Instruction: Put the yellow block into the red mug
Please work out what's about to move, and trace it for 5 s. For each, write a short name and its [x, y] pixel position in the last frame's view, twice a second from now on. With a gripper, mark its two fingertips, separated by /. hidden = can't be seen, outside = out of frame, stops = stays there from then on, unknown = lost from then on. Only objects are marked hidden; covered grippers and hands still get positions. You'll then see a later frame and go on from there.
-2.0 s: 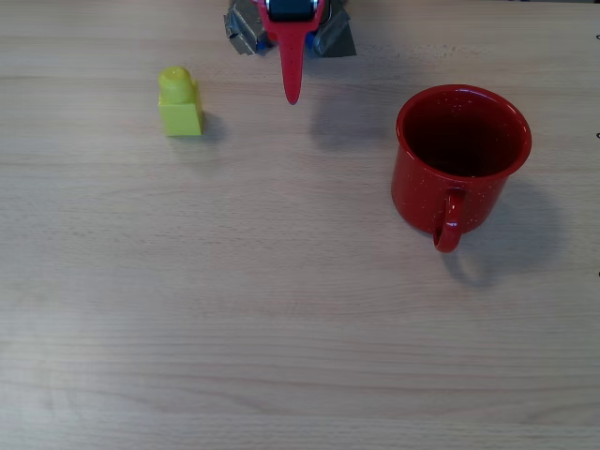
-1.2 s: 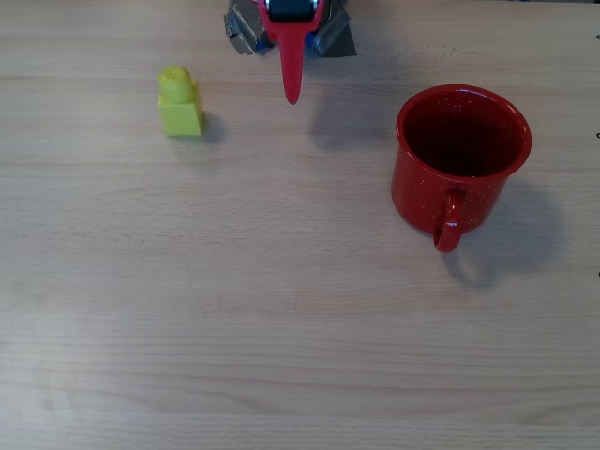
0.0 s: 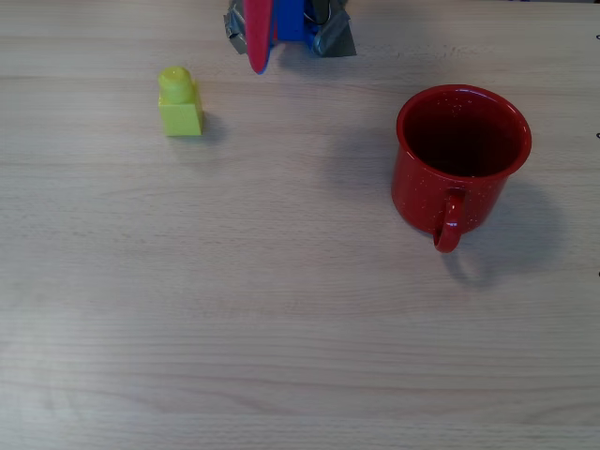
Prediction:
yellow toy block: [180, 103] [180, 103] [180, 103] [180, 103] [180, 103] [180, 103] [178, 102] [176, 100] [175, 90] [208, 64] [304, 33]
red and blue gripper: [258, 72]/[261, 72] [184, 26]/[188, 24] outside [162, 22]/[167, 13] [162, 68]/[171, 36] [163, 106]/[175, 56] [170, 113]/[178, 69] [176, 120]/[182, 82] [172, 109]/[181, 72] [205, 84]/[213, 49] [306, 48]/[302, 18]

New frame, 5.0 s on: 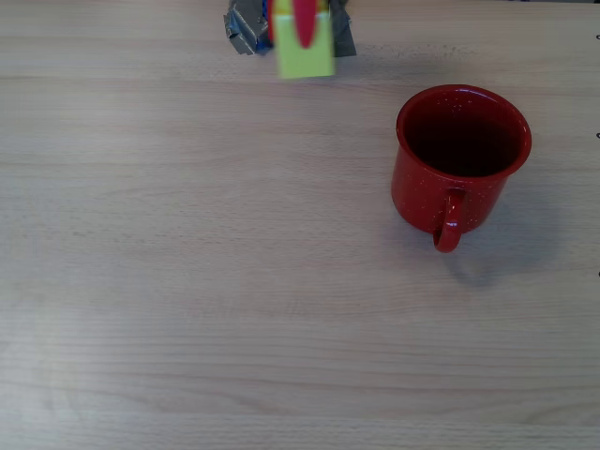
yellow toy block: [304, 33] [470, 36] [489, 82] [461, 112] [453, 135] [449, 171] stops
red and blue gripper: [306, 48]/[302, 18] [490, 52]/[451, 15] [509, 101]/[471, 59] [478, 134]/[444, 93] [479, 150]/[441, 106] [481, 148]/[441, 117] [404, 111]/[397, 108] [298, 79]/[297, 81] [275, 75]/[276, 78] [279, 84]/[280, 85] [286, 95]/[286, 94]

